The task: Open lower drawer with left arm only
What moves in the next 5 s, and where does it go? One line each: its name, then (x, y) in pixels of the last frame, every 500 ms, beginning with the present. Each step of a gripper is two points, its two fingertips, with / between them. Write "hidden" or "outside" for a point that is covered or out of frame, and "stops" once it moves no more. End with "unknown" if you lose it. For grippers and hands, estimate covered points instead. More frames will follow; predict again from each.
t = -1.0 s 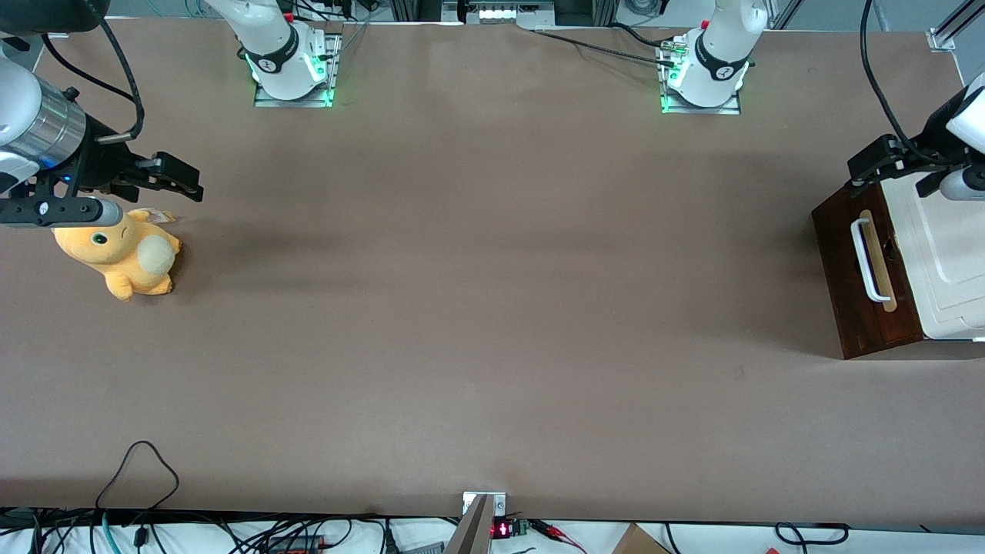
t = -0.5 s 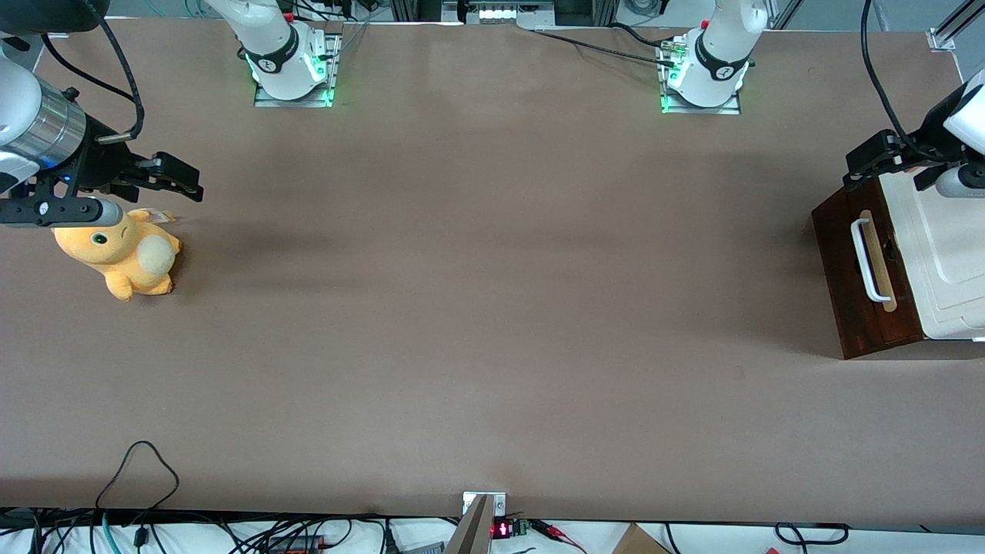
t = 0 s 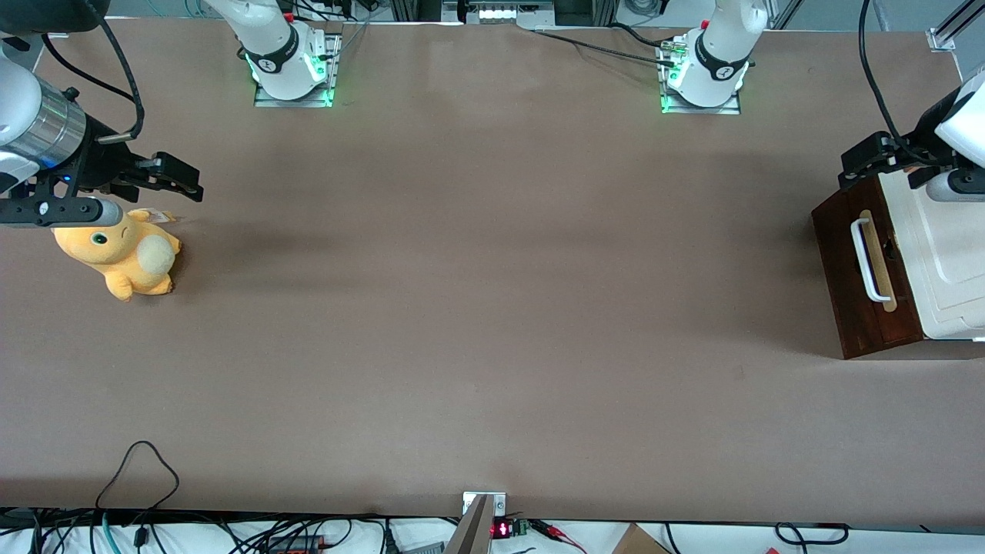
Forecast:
dark wooden drawer with white handle: (923, 260) (923, 260) (923, 260) (923, 260) (923, 260) (923, 260) (923, 260) (923, 260) (923, 260) (922, 260) (891, 262)
gripper: (843, 182)/(908, 182) (841, 184)/(907, 183) (837, 206)/(908, 195) (828, 228)/(882, 217) (836, 249)/(879, 241) (852, 260)/(892, 251) (860, 259)/(890, 253) (863, 259)/(890, 253) (870, 258)/(880, 256) (869, 259)/(878, 257) (833, 263)/(841, 262)

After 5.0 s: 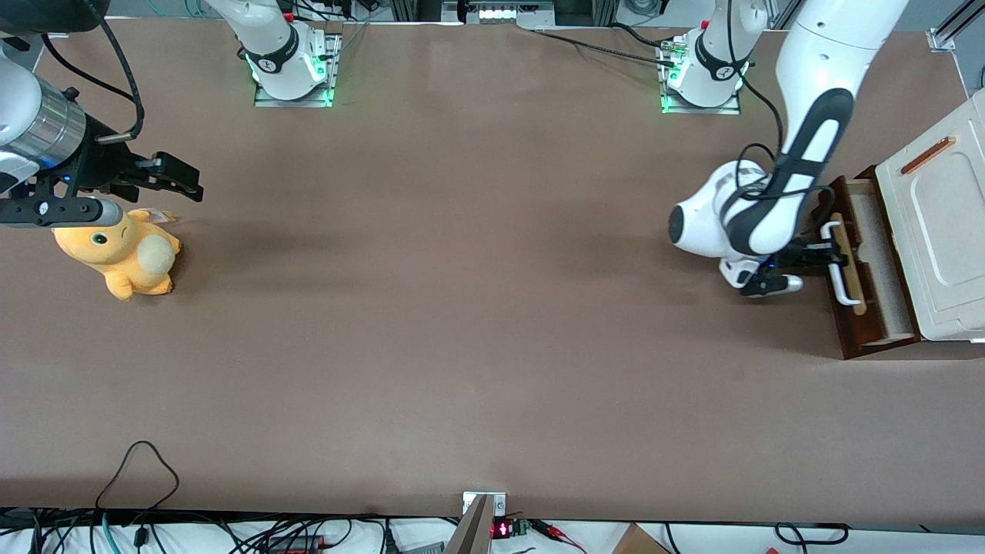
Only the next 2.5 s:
dark wooden drawer with white handle: (894, 262) (862, 263) stops
gripper: (839, 263)/(847, 261) (805, 264)/(814, 263) (779, 259)/(814, 249) (755, 254)/(810, 243) (795, 231)/(858, 228) (817, 217)/(879, 217)

